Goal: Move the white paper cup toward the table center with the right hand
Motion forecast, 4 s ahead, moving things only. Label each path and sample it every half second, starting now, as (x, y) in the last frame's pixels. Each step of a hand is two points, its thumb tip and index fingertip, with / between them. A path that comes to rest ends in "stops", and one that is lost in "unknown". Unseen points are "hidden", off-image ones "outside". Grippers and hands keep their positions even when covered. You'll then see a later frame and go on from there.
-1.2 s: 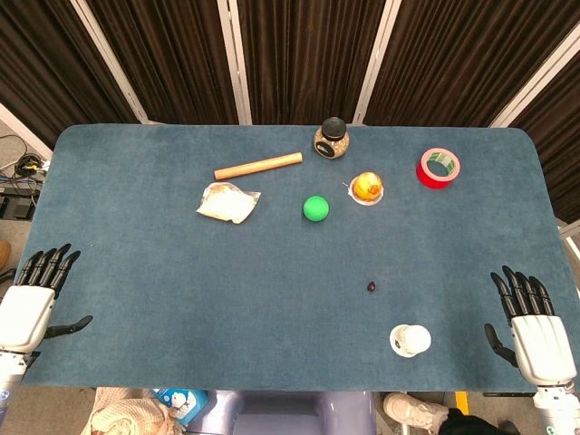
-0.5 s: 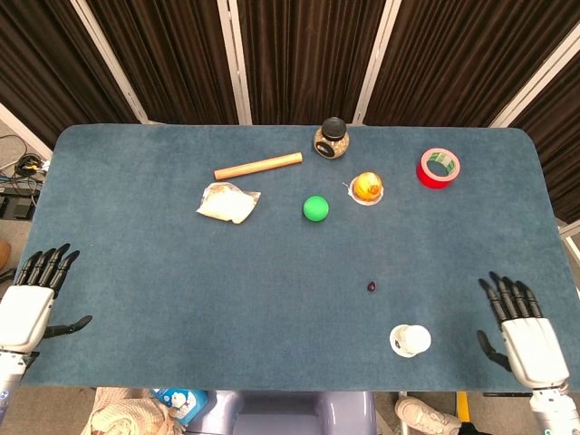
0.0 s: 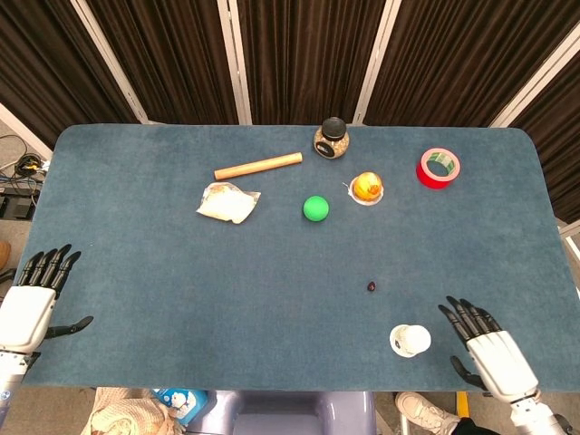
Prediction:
white paper cup: (410, 341) (410, 341) (410, 341) (408, 343) (398, 331) (380, 301) (370, 284) (368, 280) (367, 277)
right robot hand: (452, 356)/(439, 305) (429, 366)/(408, 317) (418, 361)/(397, 314) (413, 357)/(397, 320) (404, 343)/(393, 316) (386, 311)/(376, 285) (374, 293)/(366, 268) (376, 292)/(363, 258) (390, 300)/(374, 258)

